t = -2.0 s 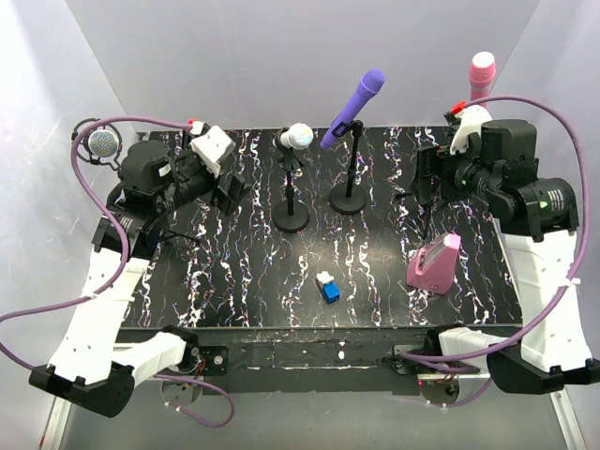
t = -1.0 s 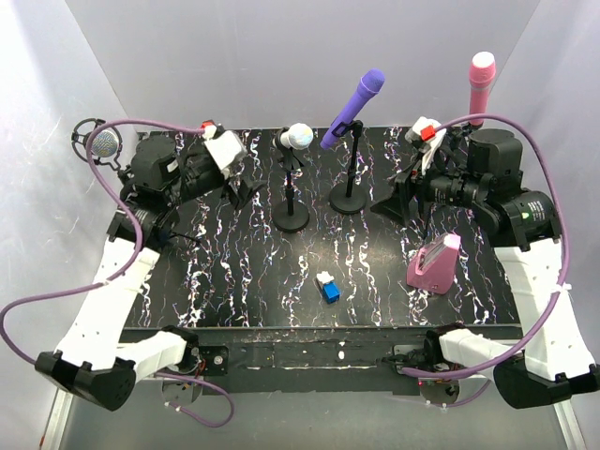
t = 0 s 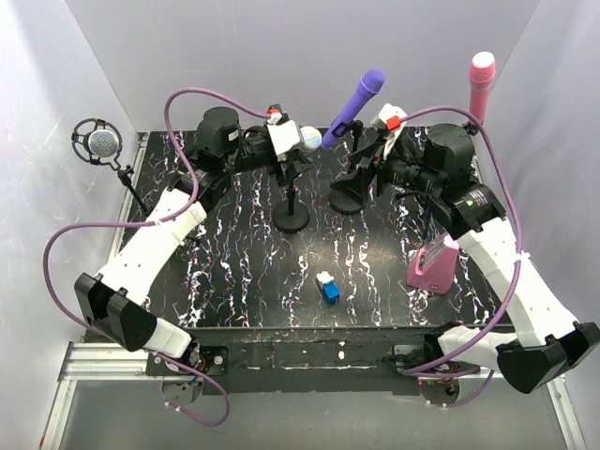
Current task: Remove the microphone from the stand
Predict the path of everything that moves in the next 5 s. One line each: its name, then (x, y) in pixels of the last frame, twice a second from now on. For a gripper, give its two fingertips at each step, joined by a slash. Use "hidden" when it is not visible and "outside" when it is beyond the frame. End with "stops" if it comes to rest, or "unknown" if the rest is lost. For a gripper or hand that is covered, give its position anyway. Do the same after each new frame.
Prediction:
white microphone: (303, 141) (298, 138) (297, 135) (295, 133) (291, 132) (288, 132) (286, 131) (285, 128) (286, 123) (290, 122) (291, 136)
robot's left gripper: (303, 130)/(314, 164) (305, 127)/(314, 147) (303, 122)/(315, 140) (299, 120)/(314, 136) (294, 119)/(309, 133) (290, 119)/(306, 133) (289, 118)/(305, 132) (285, 117)/(301, 129) (292, 105)/(308, 119) (300, 98)/(316, 113) (300, 121)/(319, 148)
robot's right gripper: (330, 182)/(347, 158) (330, 187)/(347, 166) (325, 185)/(342, 167) (303, 188)/(319, 168) (292, 177)/(307, 156) (284, 178)/(298, 158) (279, 172)/(291, 153) (282, 164)/(287, 156) (283, 168)/(291, 155) (285, 165)/(293, 151) (286, 177)/(294, 161)

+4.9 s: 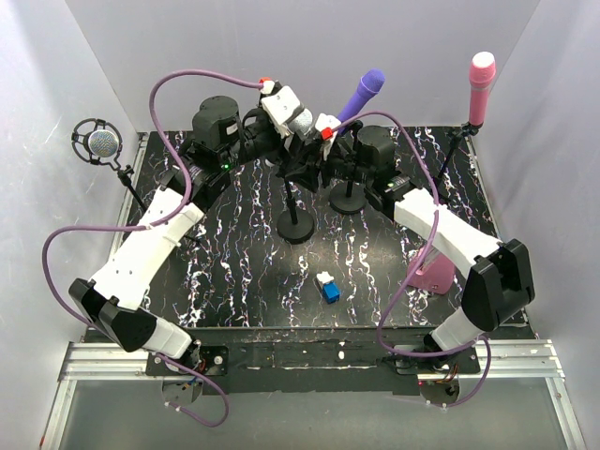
white microphone: (290, 135) (293, 139) (295, 141) (292, 133) (292, 131) (289, 130) (286, 129) (286, 127) (288, 124) (289, 113) (277, 105)
robot's left gripper: (299, 117)/(316, 141) (304, 125)/(314, 143) (310, 129)/(320, 147) (304, 116)/(317, 131) (304, 115)/(317, 129) (300, 114)/(312, 128) (297, 112)/(309, 126) (297, 110)/(309, 123) (300, 110)/(311, 124) (297, 110)/(308, 123) (296, 41)/(310, 56)
robot's right gripper: (286, 175)/(294, 159) (288, 178)/(295, 162) (294, 191)/(302, 167) (303, 187)/(316, 164) (295, 183)/(306, 160) (290, 179)/(299, 158) (288, 174)/(296, 155) (288, 173)/(295, 157) (284, 176)/(295, 154) (287, 171)/(291, 161) (285, 175)/(291, 161)

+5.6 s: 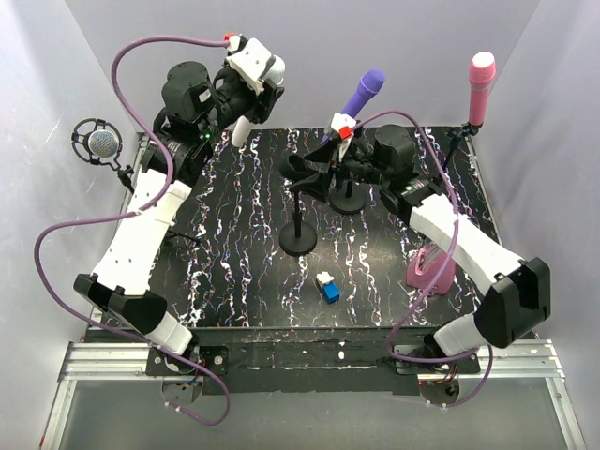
white microphone: (259, 96) (231, 150) (208, 239) (200, 272) (200, 288) stops
robot's left gripper: (266, 72)/(282, 86) (239, 123)/(254, 133) (220, 219)/(232, 229) (220, 272)/(221, 287) (221, 287)/(219, 302) (224, 285)/(220, 309) (228, 257)/(226, 287) (258, 183)/(275, 211) (266, 179)/(285, 200) (273, 178)/(291, 194) (282, 201)/(294, 214)
robot's right gripper: (293, 184)/(303, 158) (313, 178)/(327, 149) (325, 186)/(342, 158) (329, 184)/(347, 157) (327, 184)/(345, 158) (322, 186)/(338, 161) (321, 181)/(338, 155) (317, 178)/(330, 150) (300, 182)/(311, 160) (295, 178)/(303, 164) (297, 178)/(303, 169)

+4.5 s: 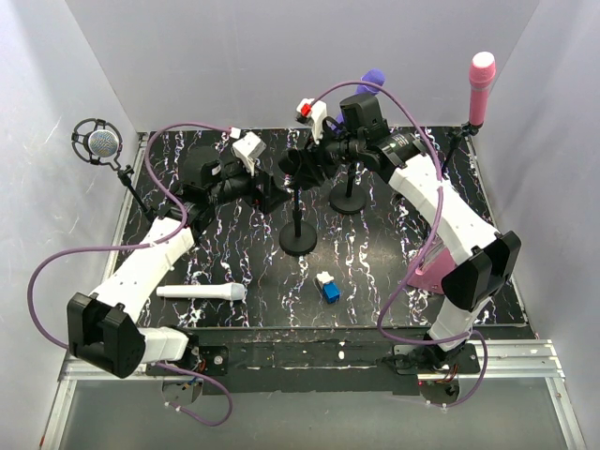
black round-base microphone stand: (297, 206) (297, 206) (300, 205) (303, 206) (303, 205) (307, 203) (306, 202) (306, 202) (306, 201) (306, 197) (300, 201)
robot's left gripper: (273, 178)/(291, 194) (284, 203)/(295, 215) (300, 211)/(302, 213) (297, 212)/(302, 215) (301, 212)/(307, 220) (303, 208)/(310, 217) (304, 204)/(310, 208) (291, 197)/(310, 207) (306, 205)/(312, 214) (304, 199)/(311, 202) (284, 200)/(300, 213)
robot's right gripper: (295, 178)/(303, 164) (297, 179)/(303, 170) (303, 178)/(310, 168) (303, 175)/(312, 168) (304, 173)/(312, 166) (305, 174)/(312, 166) (304, 170)/(312, 164) (303, 166)/(312, 161) (301, 170)/(307, 163) (306, 159)/(315, 155) (304, 163)/(312, 159)

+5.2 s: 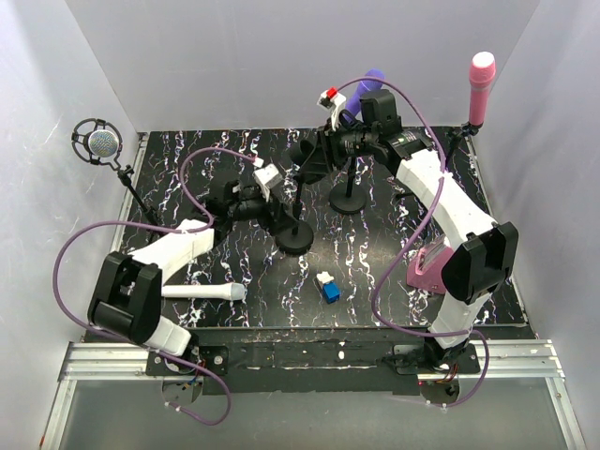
black round-base microphone stand: (298, 202) (297, 204) (296, 201) (296, 198) (294, 203) (299, 201) (298, 205) (298, 209) (302, 211) (308, 212) (309, 217)
robot's left gripper: (289, 208)/(299, 222) (303, 219)/(304, 223) (294, 207)/(302, 226) (299, 208)/(303, 219) (288, 193)/(296, 209) (300, 203)/(305, 208) (279, 206)/(300, 213) (300, 216)/(304, 221) (291, 206)/(308, 214) (272, 206)/(292, 235) (280, 229)/(295, 258)
robot's right gripper: (300, 169)/(306, 163) (300, 174)/(304, 167) (299, 174)/(303, 166) (301, 172)/(305, 165) (300, 177)/(303, 170) (301, 169)/(307, 164) (302, 167)/(312, 165) (297, 184)/(303, 177) (301, 173)/(310, 169) (306, 189)/(311, 179) (312, 208)/(316, 196)

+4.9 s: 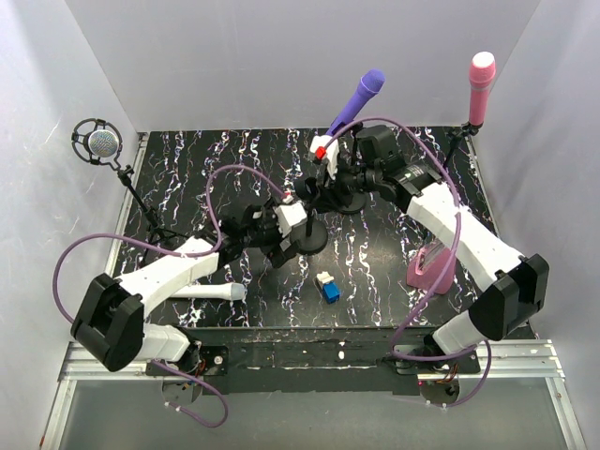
black round-base microphone stand: (309, 217) (309, 217) (310, 216) (319, 216) (326, 221) (328, 223) (310, 216) (294, 185) (302, 169) stops
robot's left gripper: (281, 224)/(296, 254) (269, 212)/(288, 240) (283, 198)/(301, 226) (302, 184)/(319, 212) (323, 187)/(335, 214) (334, 206)/(338, 216) (308, 195)/(314, 204) (259, 151)/(260, 152) (260, 129)/(276, 127) (290, 168)/(306, 160) (305, 162)/(308, 160)
robot's right gripper: (312, 205)/(316, 193) (308, 208)/(312, 197) (310, 203)/(314, 193) (324, 222)/(332, 201) (338, 207)/(348, 185) (360, 184)/(377, 164) (360, 189)/(375, 171) (361, 191)/(375, 175) (363, 191)/(378, 174) (366, 202)/(382, 186) (370, 210)/(386, 194)

